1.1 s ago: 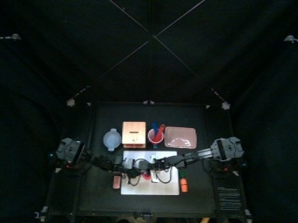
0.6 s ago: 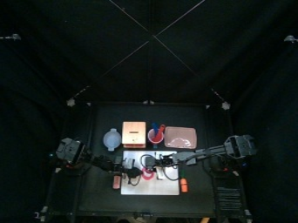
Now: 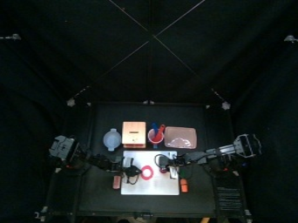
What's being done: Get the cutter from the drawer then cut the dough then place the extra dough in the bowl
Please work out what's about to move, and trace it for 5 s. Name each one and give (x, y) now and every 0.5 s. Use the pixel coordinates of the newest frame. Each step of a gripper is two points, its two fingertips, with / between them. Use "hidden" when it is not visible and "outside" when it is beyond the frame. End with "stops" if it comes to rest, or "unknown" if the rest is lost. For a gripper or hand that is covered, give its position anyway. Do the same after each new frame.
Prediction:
pink dough ring: (147, 173) (147, 173) (147, 173) (147, 173) (147, 173) (147, 173) (147, 173) (147, 173) (147, 173) (144, 170) (141, 167)
left gripper: (142, 172)/(142, 171) (142, 170)/(142, 169) (143, 168)/(143, 167) (145, 171)/(145, 166) (146, 173)/(147, 165) (146, 172)/(147, 165) (146, 171)/(147, 165) (146, 169)/(146, 166) (145, 169)/(146, 167) (143, 167)/(143, 165) (140, 164)/(140, 162)
right gripper: (162, 169)/(162, 167) (163, 170)/(163, 168) (161, 172)/(161, 166) (157, 172)/(157, 164) (154, 171)/(155, 163) (156, 170)/(156, 162) (158, 169)/(159, 161) stops

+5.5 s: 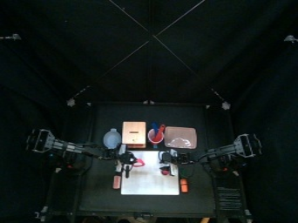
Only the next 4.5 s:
pink dough ring: (138, 163) (128, 150) (118, 139) (113, 139) stops
left gripper: (137, 161)/(137, 159) (125, 148)/(125, 146) (116, 138)/(115, 137) (111, 138)/(111, 137) (111, 138)/(110, 136) (112, 138)/(111, 135) (113, 139)/(111, 134) (113, 139)/(110, 135) (116, 139)/(115, 137) (119, 144)/(118, 142)
right gripper: (159, 169)/(160, 161) (159, 169)/(160, 161) (160, 169)/(160, 161) (160, 169)/(160, 161) (160, 169)/(160, 161) (160, 169)/(160, 161) (160, 168)/(160, 161) (159, 168)/(159, 161) (156, 166)/(156, 159) (154, 164)/(154, 158)

